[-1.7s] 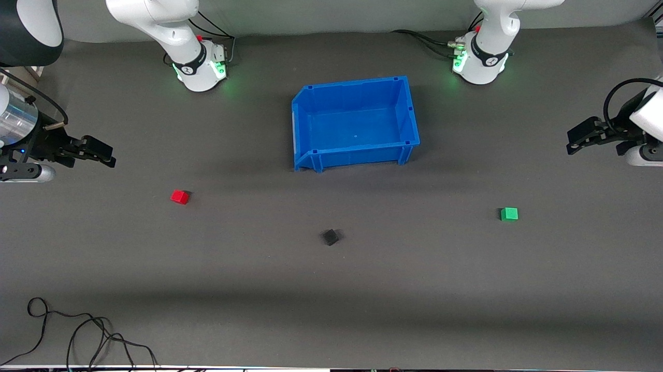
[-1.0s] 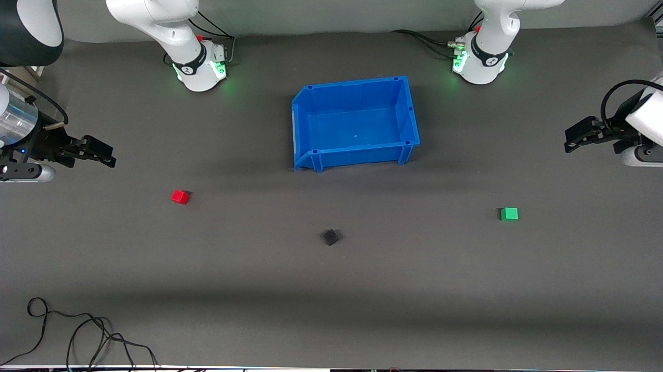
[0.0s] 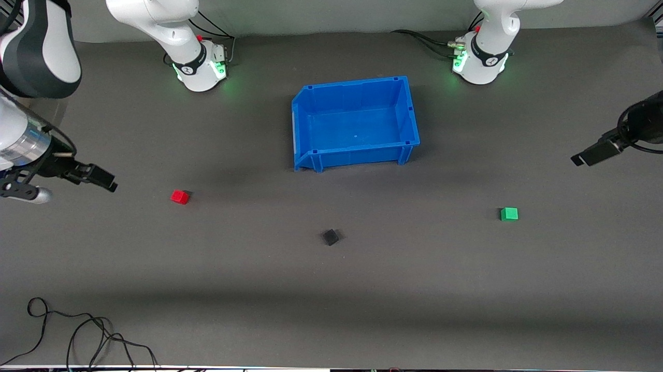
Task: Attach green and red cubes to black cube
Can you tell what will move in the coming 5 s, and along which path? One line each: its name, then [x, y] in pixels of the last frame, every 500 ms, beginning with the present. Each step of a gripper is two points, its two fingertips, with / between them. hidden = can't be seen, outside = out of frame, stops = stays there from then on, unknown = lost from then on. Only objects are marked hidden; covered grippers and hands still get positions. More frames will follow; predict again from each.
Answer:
green cube: [510, 214] [510, 214] [510, 214] [510, 214] [510, 214] [510, 214] [510, 214] [510, 216] [489, 223] [463, 230] [424, 235]
robot's left gripper: [575, 161]/[604, 141] [592, 178]/[596, 143] [571, 196]/[564, 162] [541, 211]/[535, 181] [527, 222]/[520, 195] [517, 223]/[511, 197] [514, 224]/[508, 202] [511, 223]/[508, 211] [516, 229]/[512, 218] [480, 239]/[477, 227] [414, 240]/[413, 228]
robot's right gripper: [83, 182]/[115, 188] [112, 172]/[127, 196] [145, 183]/[148, 212] [162, 185]/[164, 212] [175, 182]/[177, 207] [183, 186]/[185, 206] [181, 187]/[183, 208] [179, 185]/[182, 206] [178, 184]/[181, 205] [177, 186]/[180, 202] [177, 195]/[179, 206]

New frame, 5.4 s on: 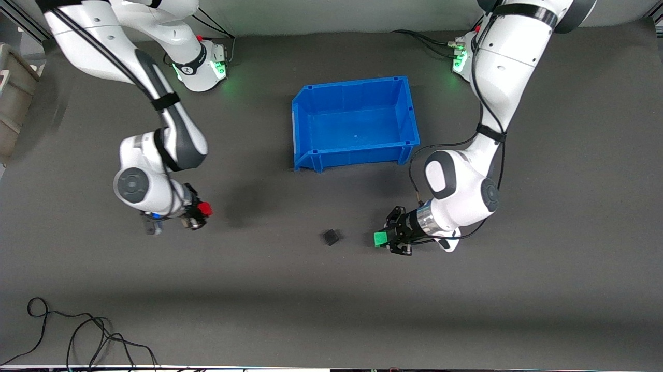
red cube: [204, 210] [263, 225] [288, 247] [313, 250] [320, 243] [325, 240] stops
green cube: [381, 239] [368, 244] [373, 247] [388, 252] [387, 250] [376, 242] [358, 232] [353, 233] stops
robot's left gripper: [381, 246]/[380, 234] [367, 251]/[366, 240] [374, 255]/[372, 243] [389, 260]/[386, 248] [389, 258]/[386, 246] [377, 249]/[375, 238] [356, 237]/[355, 226] [353, 240]/[351, 229] [349, 242]/[346, 231] [351, 250]/[346, 229] [389, 260]/[386, 230]
robot's right gripper: [202, 206]/[205, 217] [260, 222]/[264, 233] [286, 244]/[288, 256] [312, 247]/[314, 258] [318, 240]/[321, 251] [322, 238]/[324, 249] [325, 238]/[325, 249] [325, 237]/[325, 248] [325, 237]/[325, 248] [324, 231]/[324, 253] [298, 234]/[301, 264]

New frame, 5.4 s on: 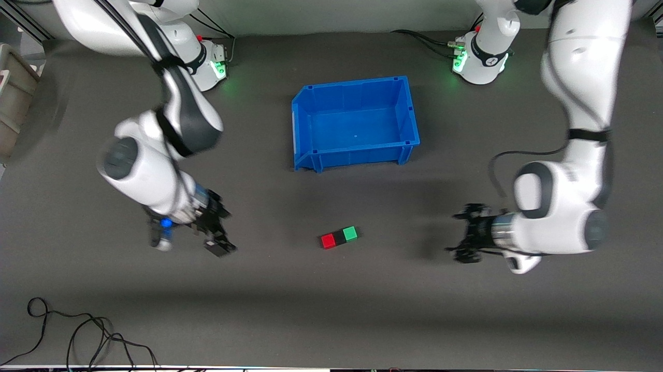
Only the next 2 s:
robot's left gripper: [446, 249]/[453, 219] [527, 218]/[551, 198] [560, 189]/[599, 184] [574, 169]/[618, 168] [564, 163]/[608, 166]
robot's right gripper: [228, 218]/[233, 249] [131, 184]/[152, 207] [68, 174]/[99, 188] [59, 170]/[97, 175] [65, 170]/[104, 170]

